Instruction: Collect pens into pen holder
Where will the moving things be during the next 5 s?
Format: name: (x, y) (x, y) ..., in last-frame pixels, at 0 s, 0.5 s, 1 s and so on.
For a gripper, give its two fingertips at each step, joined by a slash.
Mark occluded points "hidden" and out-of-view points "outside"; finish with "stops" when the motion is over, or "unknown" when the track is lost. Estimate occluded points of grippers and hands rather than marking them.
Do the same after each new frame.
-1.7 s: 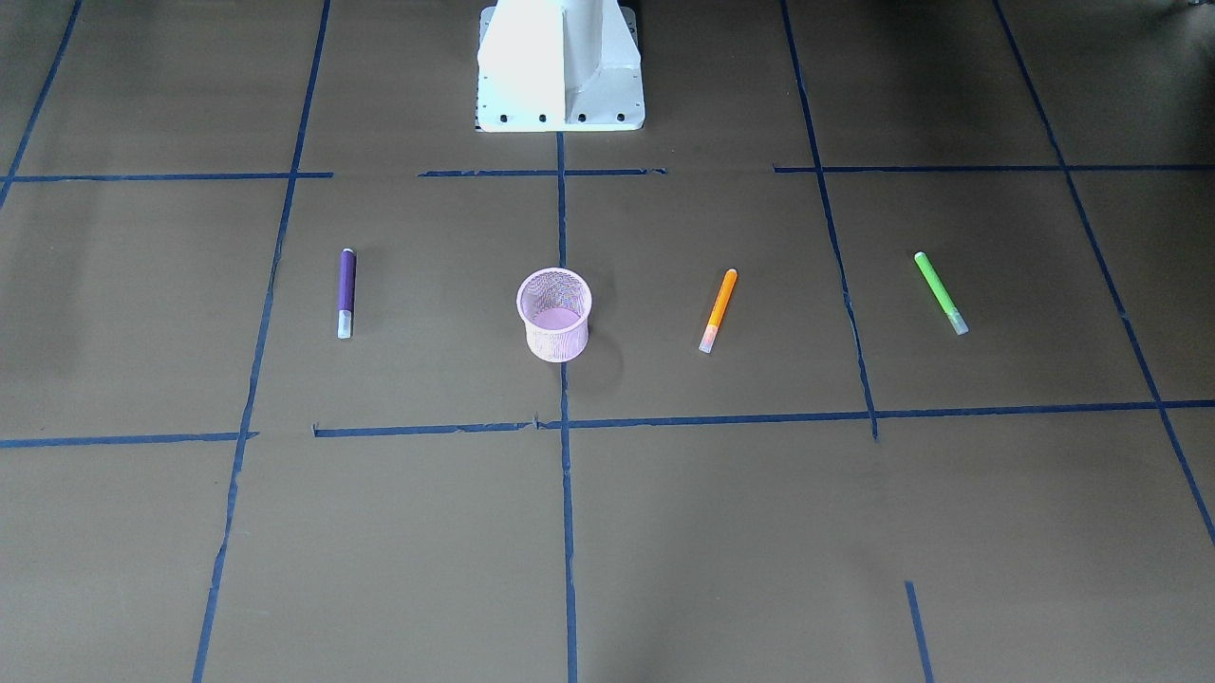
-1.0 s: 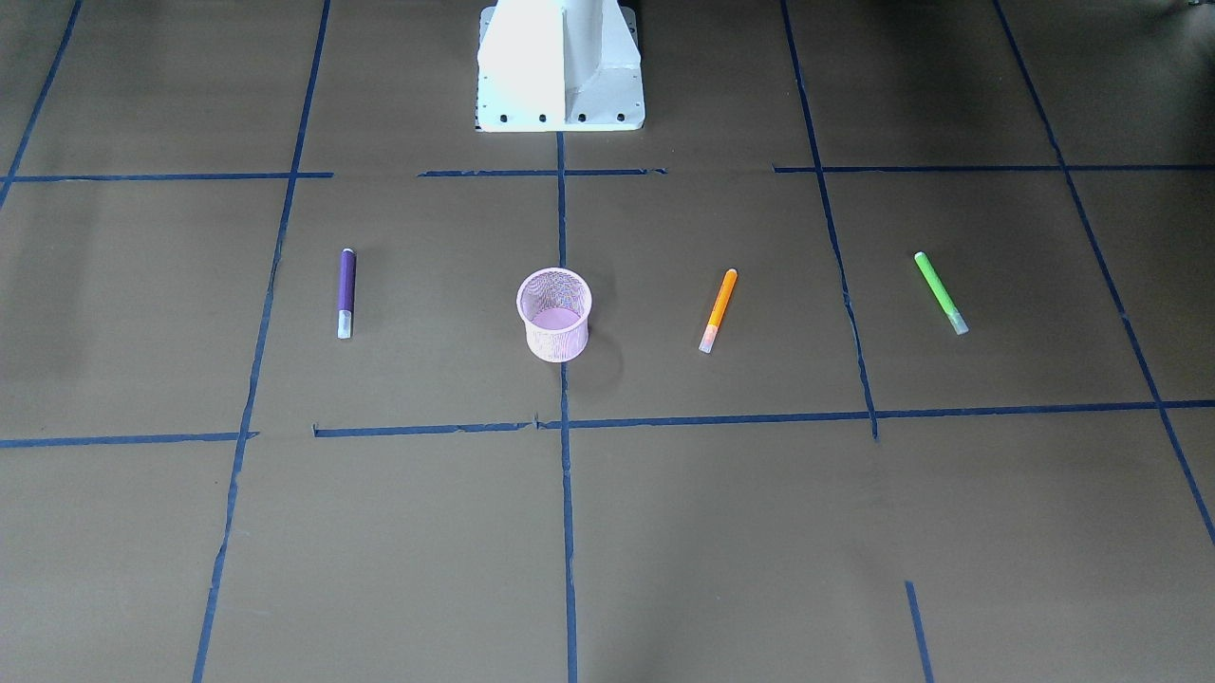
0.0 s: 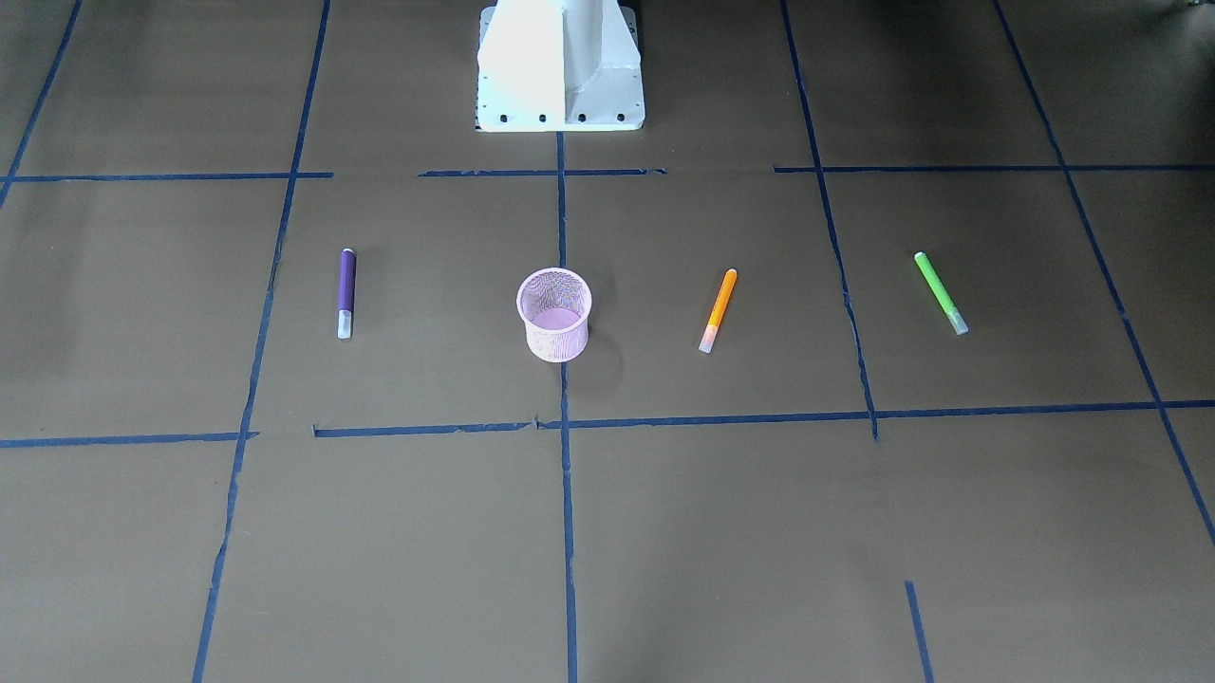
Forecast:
robot's left gripper: outside outside outside outside outside outside outside outside outside/(1197, 238) outside/(1186, 240) outside/(1186, 240)
robot's right gripper: outside outside outside outside outside outside outside outside (179, 351)/(164, 362) (436, 335)/(422, 345) (558, 307)/(545, 317)

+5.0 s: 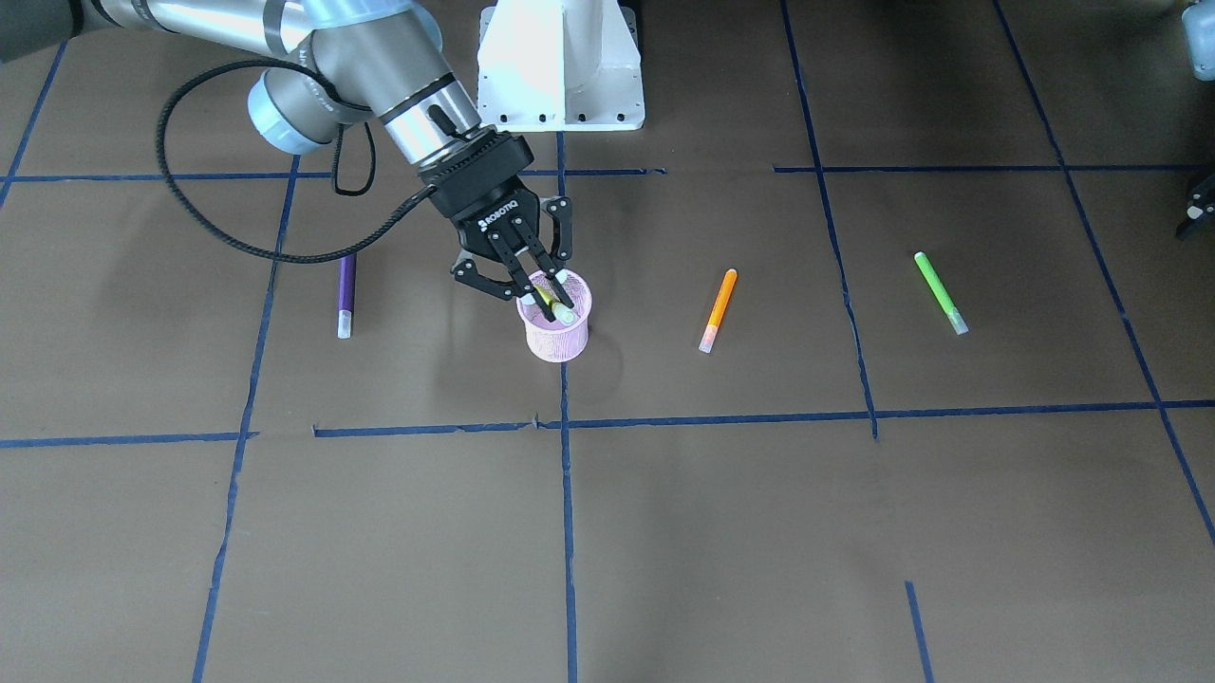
robot's left gripper: outside/(1186, 240) outside/(1186, 240) outside/(1186, 240) outside/(1185, 241) outside/(1140, 254) (1137, 270)/(1071, 268) (1065, 291)/(1002, 295) (1002, 308)/(945, 312) (983, 311)/(937, 314) (973, 310)/(931, 312) (960, 311)/(938, 313)
robot's right gripper: (561, 307)/(548, 316) (579, 295)/(567, 303) (579, 287)/(567, 294) (590, 283)/(552, 305) (569, 298)/(499, 332) (465, 339)/(384, 362) (260, 372)/(165, 404) (39, 378)/outside (3, 373)/outside stops

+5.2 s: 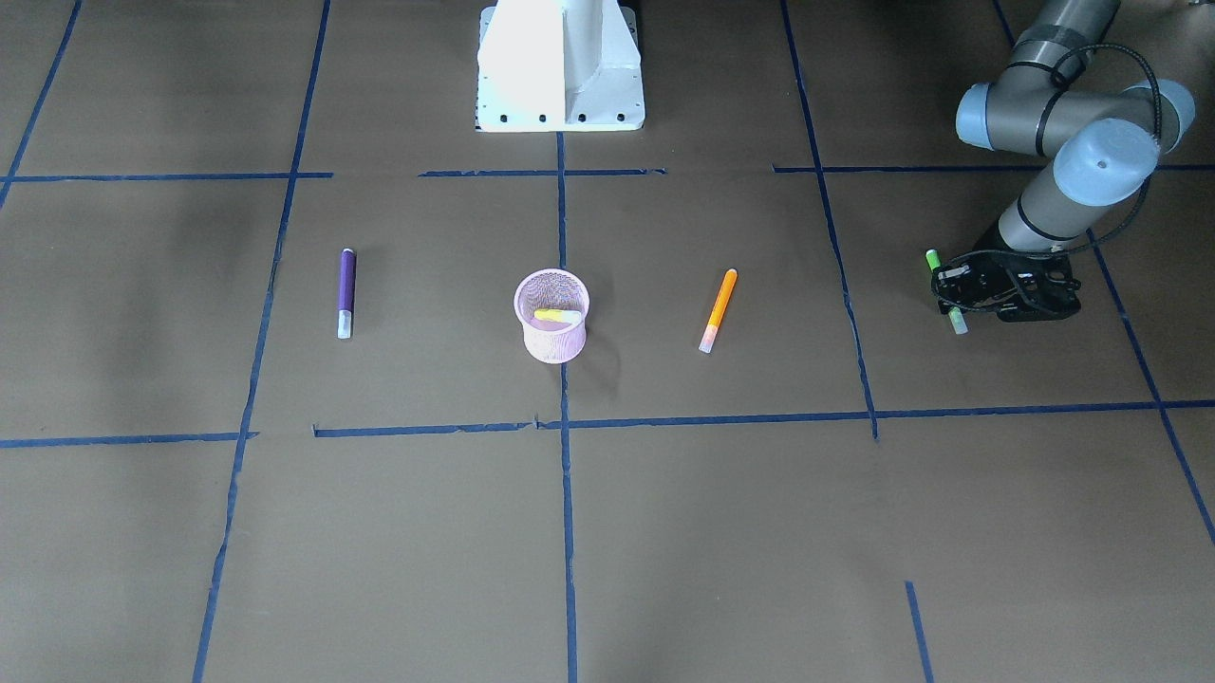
green pen: (945, 292) (944, 292) (894, 295) (820, 299) (753, 299) (648, 281) (585, 286) (561, 305) (545, 319) stops
robot's left gripper: (956, 312)/(940, 313) (955, 311)/(938, 312) (945, 310)/(934, 311) (894, 327)/(881, 325) (710, 311)/(697, 306) (599, 295)/(585, 290) (550, 321)/(535, 317) (557, 333)/(540, 329) (558, 313)/(509, 299) (607, 298)/(534, 275) (686, 292)/(616, 281)
robot's right gripper: (1, 370)/outside (0, 369)/outside outside outside outside outside outside outside outside (93, 339)/(0, 367) (240, 300)/(155, 315)

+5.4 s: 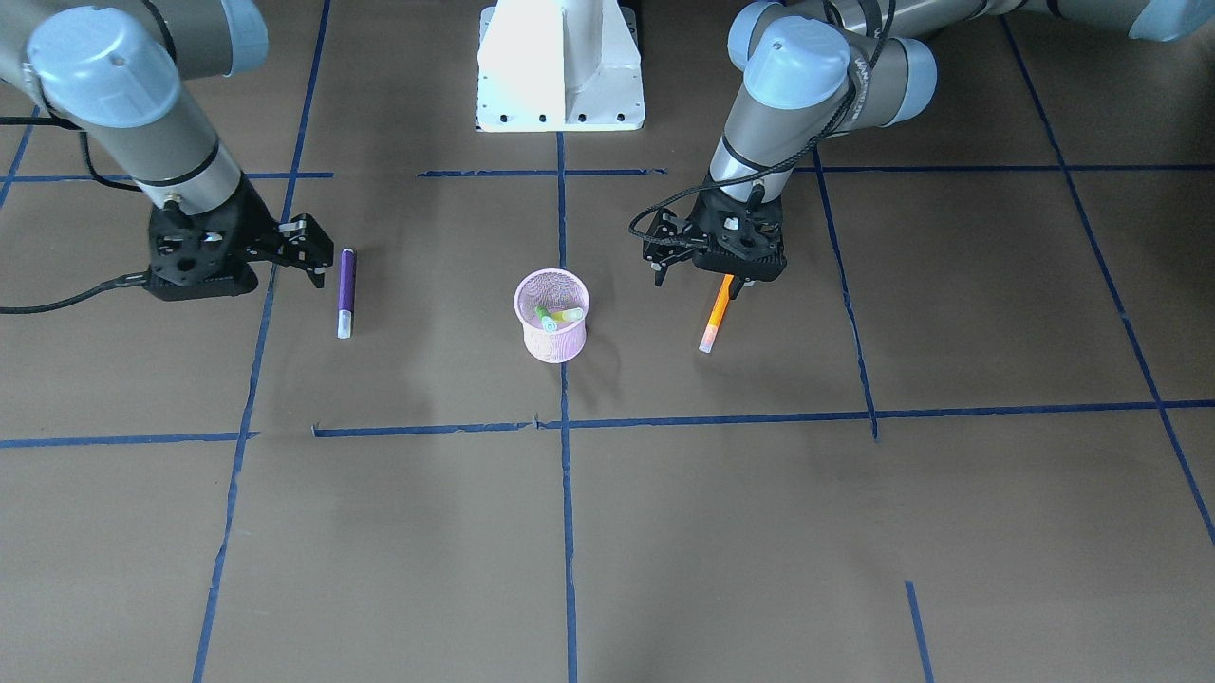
purple pen: (346, 292) (346, 292) (346, 292) (346, 292) (346, 293) (347, 294) (364, 294) (390, 293) (420, 292) (462, 293) (504, 294)
robot's right gripper: (314, 281)/(236, 289) (363, 275)/(295, 282) (367, 288)/(306, 294) (373, 301)/(322, 307) (369, 307)/(338, 310) (358, 308)/(346, 309) (352, 311)/(339, 312) (368, 311)/(353, 312) (443, 297)/(428, 298) (502, 306)/(487, 306) (516, 310)/(502, 309)

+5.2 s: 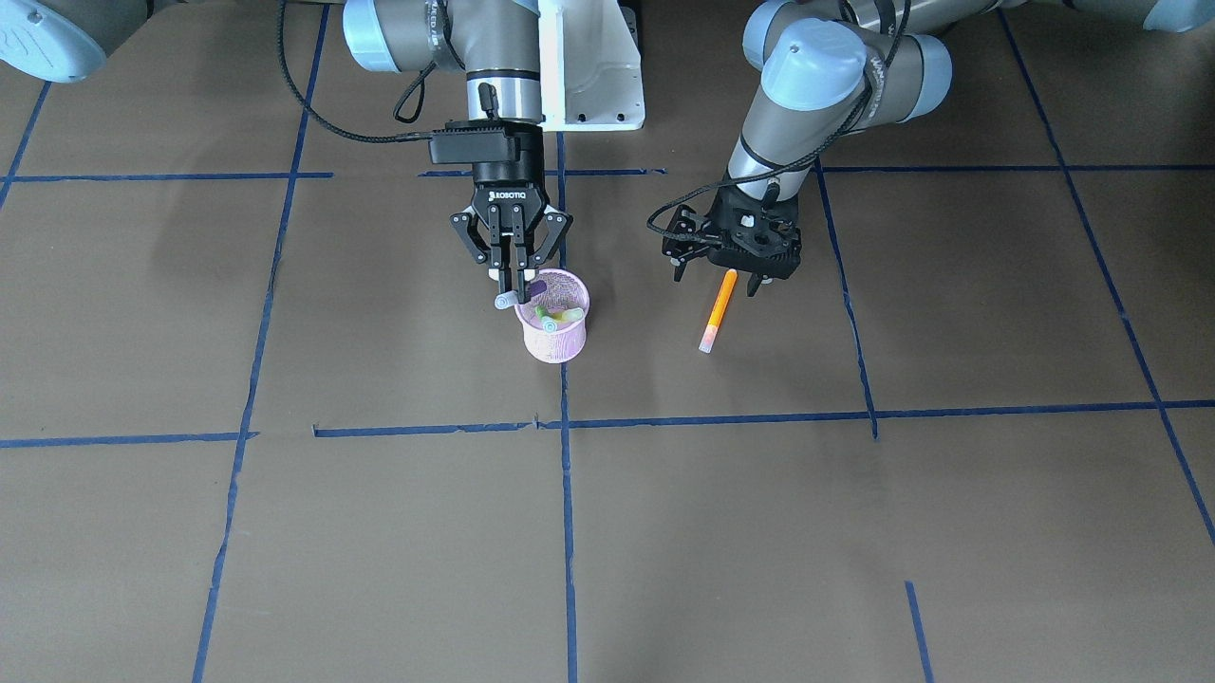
orange pen: (718, 309) (718, 309) (718, 309) (718, 309) (718, 309) (715, 310) (710, 311) (658, 304) (603, 296) (549, 289) (545, 295)
robot's left gripper: (744, 296)/(676, 282) (743, 297)/(676, 283) (739, 307)/(674, 295) (733, 324)/(675, 315) (731, 327)/(679, 319) (716, 326)/(690, 322) (710, 326)/(698, 325) (664, 309)/(651, 305) (601, 305)/(587, 298) (545, 308)/(532, 300) (532, 325)/(519, 318)
robot's right gripper: (521, 303)/(507, 303) (537, 300)/(496, 299) (526, 315)/(451, 311) (464, 315)/(382, 313) (446, 315)/(363, 313) (443, 312)/(359, 311) (442, 305)/(358, 305) (435, 302)/(351, 302) (432, 301)/(348, 302) stops

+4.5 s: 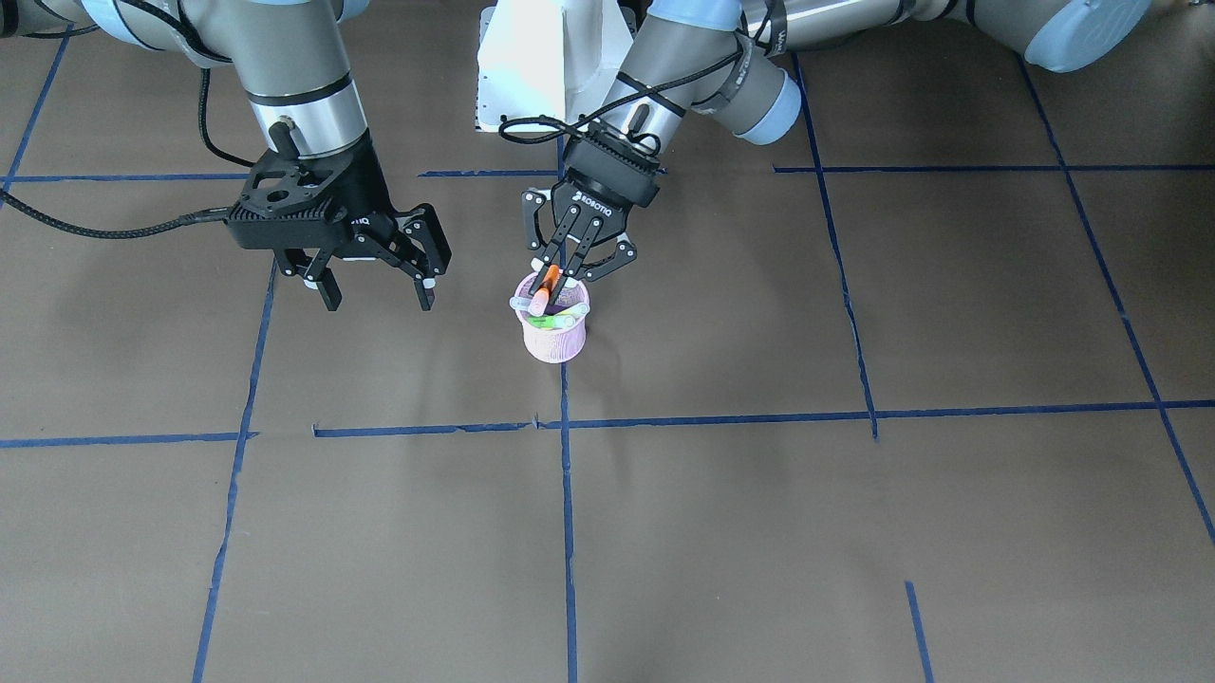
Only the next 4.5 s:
robot's left gripper: (544, 309)/(530, 301) (533, 326)/(519, 319) (546, 338)/(512, 321) (566, 331)/(492, 292) (625, 336)/(550, 302) (771, 332)/(697, 306) (1008, 343)/(930, 309) outside/(1165, 265) outside outside
robot's right gripper: (426, 303)/(342, 303) (423, 301)/(339, 302) (422, 299)/(338, 301) (420, 300)/(335, 302) (377, 307)/(289, 310) (303, 306)/(209, 316) (131, 306)/(30, 327) outside outside outside

